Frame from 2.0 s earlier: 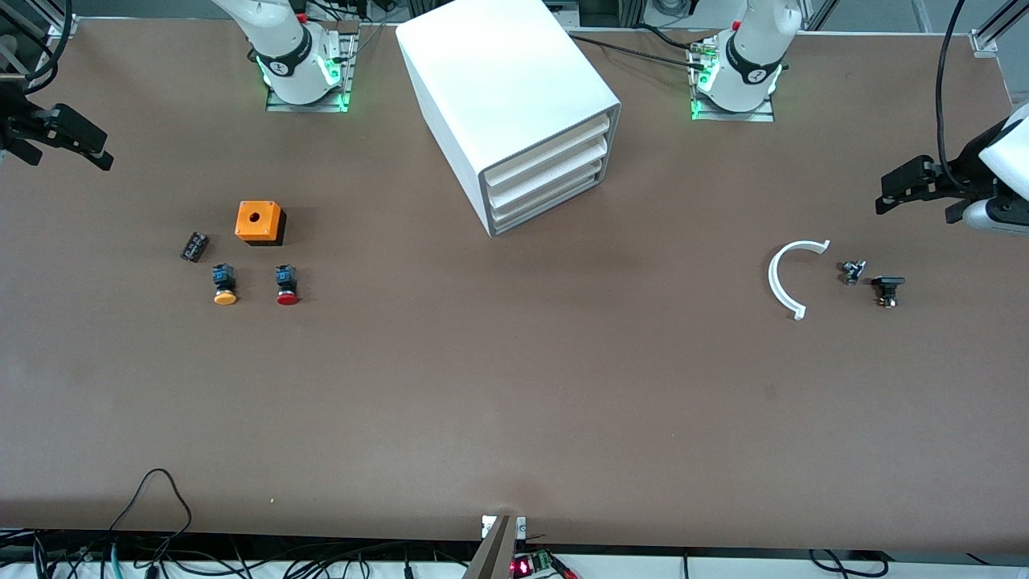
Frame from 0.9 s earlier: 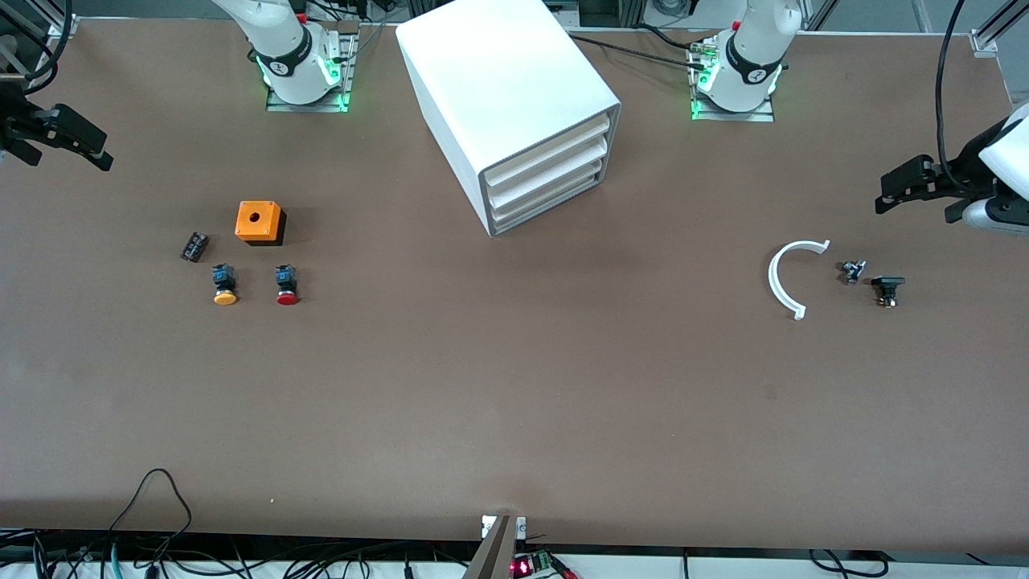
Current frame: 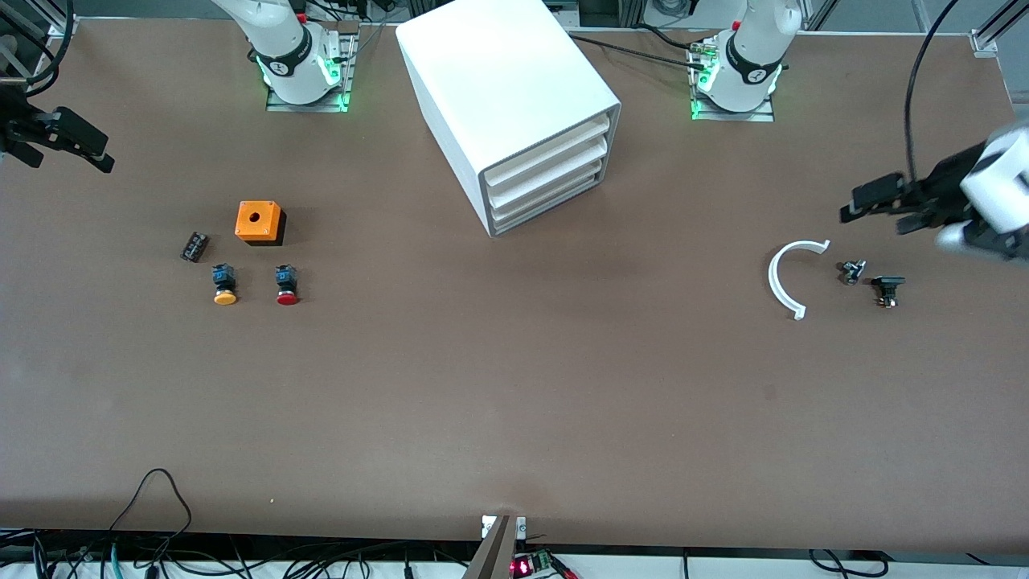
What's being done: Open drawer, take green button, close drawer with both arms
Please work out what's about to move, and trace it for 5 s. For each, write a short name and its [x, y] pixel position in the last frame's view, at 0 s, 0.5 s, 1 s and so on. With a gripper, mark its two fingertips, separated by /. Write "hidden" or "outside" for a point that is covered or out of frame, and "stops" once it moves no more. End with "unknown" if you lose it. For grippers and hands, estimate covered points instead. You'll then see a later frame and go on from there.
white bottom drawer: [524, 159] [524, 159] [524, 159] [524, 159] [524, 159] [524, 159] [528, 166] [543, 190] [558, 213] [566, 225] [566, 225]
robot's left gripper: [843, 216]/[897, 227] [771, 244]/[811, 252] [688, 244]/[714, 251] [620, 220]/[642, 228] [569, 196]/[593, 206] [553, 180]/[577, 188] [553, 169]/[561, 172] [560, 186]/[565, 188] [588, 239]/[594, 241] [599, 273]/[618, 277] [643, 291]/[666, 292]
robot's right gripper: [42, 162]/[108, 167] [53, 173]/[118, 177] [58, 182]/[122, 186] [58, 205]/[122, 210] [57, 216]/[121, 221] [71, 227]/[133, 231] [91, 230]/[152, 232] [145, 245]/[205, 242] [213, 265]/[269, 254] [330, 275]/[374, 246] [437, 270]/[465, 229]

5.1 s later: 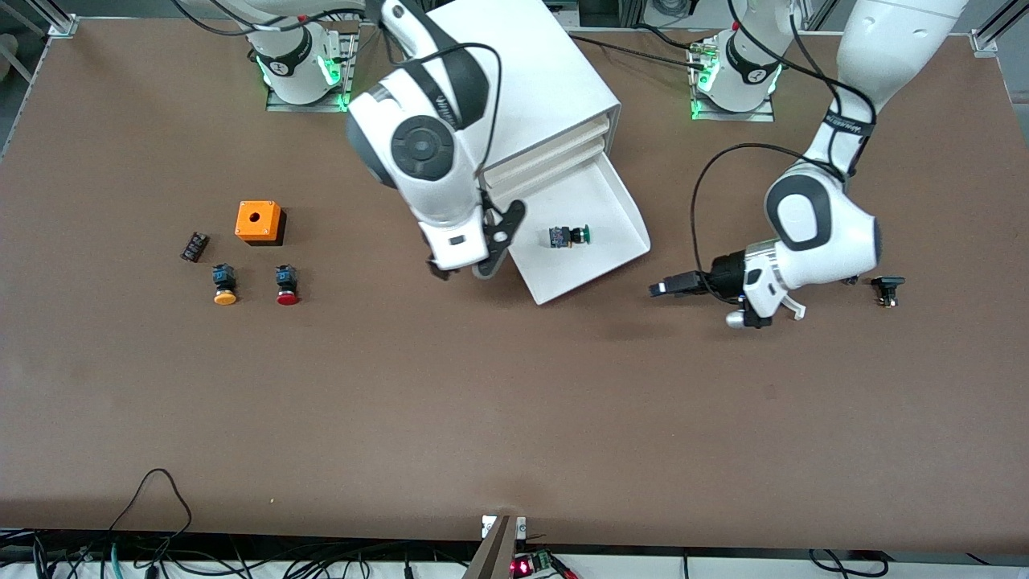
green push button: [568, 235] hidden [568, 235] [568, 235] [568, 235] [568, 235] [568, 235] [568, 235] [551, 248] [534, 261] [502, 273]
robot's left gripper: [650, 293]/[672, 294] [738, 300]/[770, 310] [847, 262]/[904, 286] [885, 230]/[950, 245] [898, 225]/[964, 230] [897, 199]/[964, 200] [894, 200]/[959, 200] [871, 200]/[936, 203] [867, 204]/[931, 204] [863, 209]/[927, 207] [851, 234]/[911, 232]
robot's right gripper: [450, 269]/[476, 227] [540, 257]/[553, 212] [550, 256]/[556, 213] [559, 250]/[560, 208] [562, 255]/[562, 214] [560, 256]/[559, 219] [561, 251]/[560, 228] [563, 247]/[562, 229] [575, 241]/[574, 224] [565, 248]/[570, 230] [510, 285]/[523, 268]

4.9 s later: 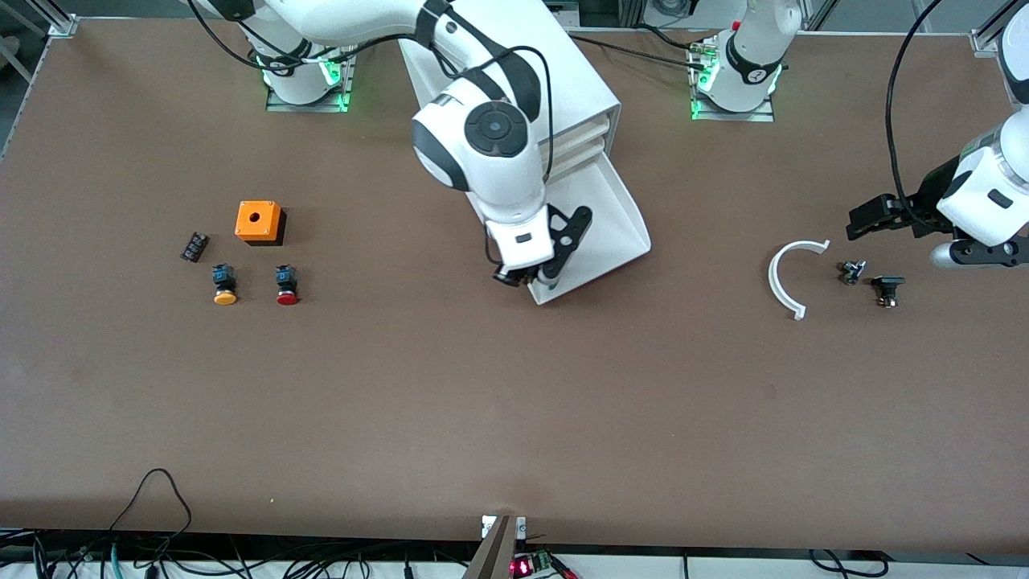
white bottom drawer: [566, 225] [566, 225] [566, 225] [566, 225] [566, 225] [566, 225] [563, 220] [547, 193] [530, 165] stops
green push button: [511, 273] [462, 273] [388, 279] [365, 280] [357, 274] stops
robot's left gripper: [851, 234]/[912, 232] [855, 235]/[914, 230] [841, 248]/[897, 240] [716, 292]/[763, 279] [646, 306]/[685, 290] [612, 294]/[649, 279] [594, 278]/[631, 262] [571, 247]/[609, 235] [551, 214]/[590, 206] [547, 205]/[587, 199] [599, 257]/[640, 242]
robot's right gripper: [522, 281]/[534, 264] [443, 294]/[464, 286] [370, 282]/[391, 281] [339, 286]/[358, 288] [343, 277]/[361, 278] [324, 278]/[359, 281] [282, 281]/[330, 287] [216, 264]/[271, 277] [123, 260]/[183, 273] [51, 212]/[118, 222] [62, 183]/[128, 190]

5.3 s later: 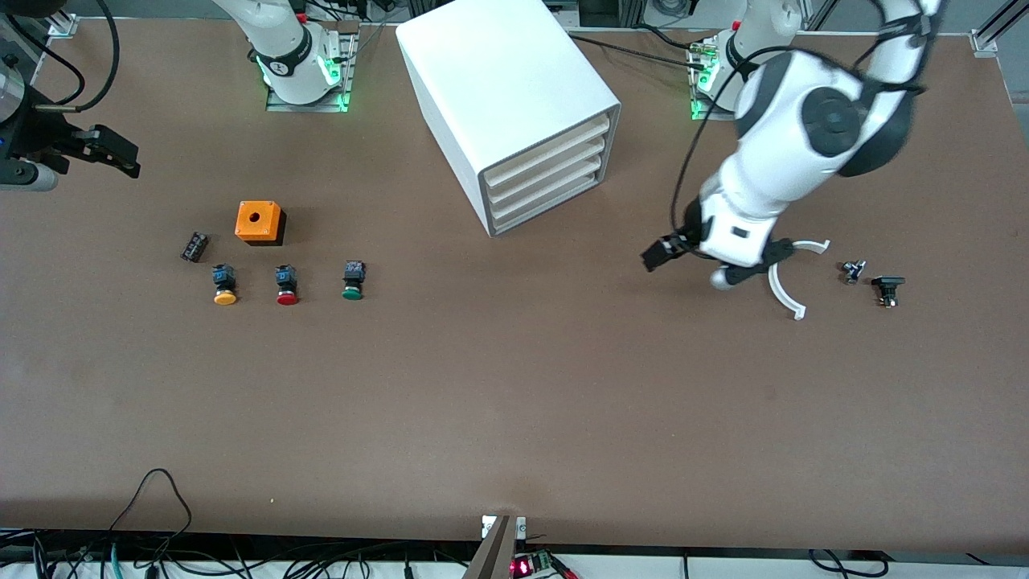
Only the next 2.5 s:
robot's left gripper: [649, 266]/[691, 245] [779, 241]/[833, 232] [866, 211]/[930, 208] [859, 216]/[923, 214] stops

